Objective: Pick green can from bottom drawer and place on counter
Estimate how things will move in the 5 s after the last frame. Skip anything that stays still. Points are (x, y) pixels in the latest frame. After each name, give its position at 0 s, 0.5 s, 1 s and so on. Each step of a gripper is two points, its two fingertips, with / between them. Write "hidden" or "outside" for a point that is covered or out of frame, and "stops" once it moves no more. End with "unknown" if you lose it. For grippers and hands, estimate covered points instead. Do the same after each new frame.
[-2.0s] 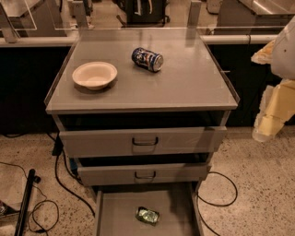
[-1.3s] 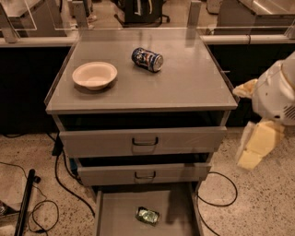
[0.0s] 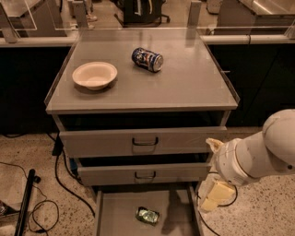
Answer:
robot gripper with yellow fingers: (207, 141)/(203, 210) (204, 145)/(197, 214) (200, 156)/(191, 223) (195, 169)/(185, 233) (187, 176)/(179, 234) (184, 181)/(176, 234) (179, 184)/(172, 234) (177, 186)/(171, 234) (175, 189)/(169, 234) (173, 193)/(167, 234) (171, 194)/(164, 234)

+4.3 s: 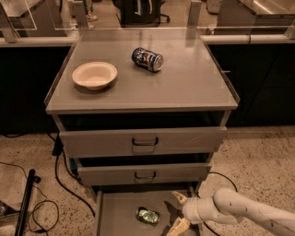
robot gripper with yellow fingers: (173, 192)/(168, 234) (172, 194)/(165, 234) (170, 195)/(163, 234) (166, 197)/(158, 234) (162, 198)/(153, 234) (159, 200)/(150, 234) (158, 203)/(149, 234) (158, 204)/(148, 234) (155, 207)/(146, 233) (152, 211)/(144, 229) (152, 211)/(145, 227)

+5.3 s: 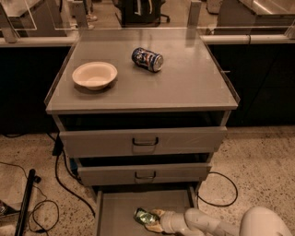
green can: (146, 218) (150, 217) (154, 217) (157, 213) (162, 206) (167, 200) (171, 194) (173, 192) (177, 187) (186, 179) (195, 168)
robot gripper with yellow fingers: (152, 211)/(145, 226) (156, 210)/(150, 226) (160, 210)/(154, 226) (165, 206)/(159, 223) (169, 199)/(164, 217) (173, 192)/(168, 211) (177, 186)/(172, 205) (179, 184)/(173, 203) (183, 179)/(177, 200) (193, 170)/(185, 192) (203, 159)/(194, 182)

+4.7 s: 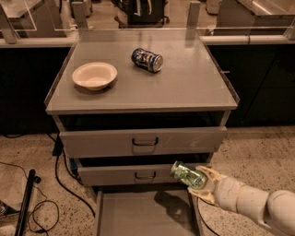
green can: (189, 176) (198, 164) (200, 156) (200, 144) (202, 123) (200, 101) (195, 94) (189, 93) (179, 80) (173, 68) (173, 64)
robot gripper with yellow fingers: (196, 167)/(188, 189) (207, 156)/(197, 178) (209, 148)/(199, 171) (209, 136)/(199, 160) (211, 112)/(201, 138) (209, 90)/(200, 117) (205, 83)/(195, 110) (198, 82)/(189, 109) (190, 68)/(180, 96) (186, 54)/(174, 82) (186, 51)/(173, 77)

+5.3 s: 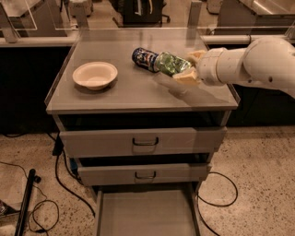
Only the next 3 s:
green can: (174, 65) (176, 70) (178, 77) (179, 78) (179, 78) stops
robot gripper with yellow fingers: (187, 54)/(173, 77) (188, 60)/(174, 81) (189, 69)/(176, 88) (189, 70)/(176, 89) (189, 70)/(176, 91) (193, 68)/(175, 93) (205, 59)/(173, 97)

